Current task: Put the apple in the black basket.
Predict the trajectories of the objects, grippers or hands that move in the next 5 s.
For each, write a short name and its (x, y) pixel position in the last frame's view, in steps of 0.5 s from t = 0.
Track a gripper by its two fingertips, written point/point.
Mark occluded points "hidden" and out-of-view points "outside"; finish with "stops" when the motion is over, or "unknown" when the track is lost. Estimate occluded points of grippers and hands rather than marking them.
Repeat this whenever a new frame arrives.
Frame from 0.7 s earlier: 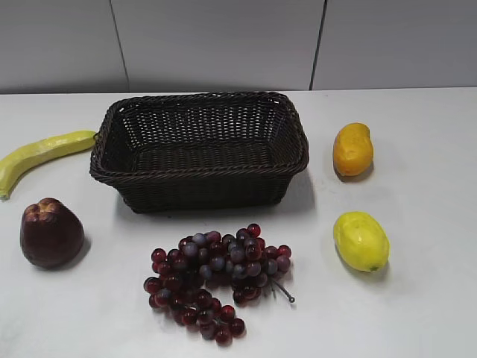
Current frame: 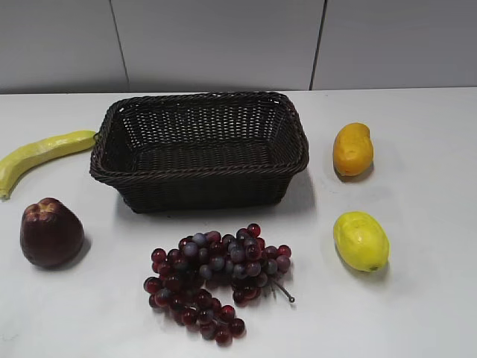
dark red apple: (51, 233) (51, 233) (51, 233) (51, 233) (48, 200) (45, 138) (111, 41) (199, 111) (203, 144) stops
robot's left gripper: outside outside outside/(26, 215) (29, 207)/(65, 217) (33, 224)/(67, 234) (19, 138)/(56, 149) (89, 24)/(124, 39) (188, 95)/(212, 117) (195, 135)/(218, 154) (189, 105)/(220, 126) (94, 76)/(132, 87)

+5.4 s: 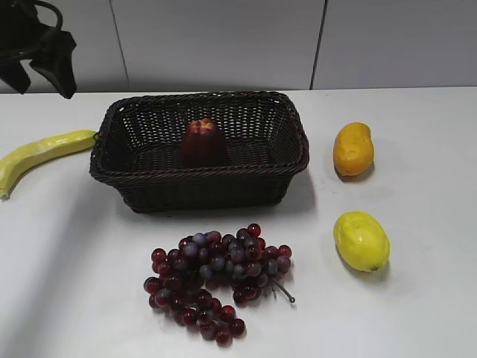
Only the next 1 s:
robot's left gripper: (33, 90)/(71, 95) outside/(29, 155) outside

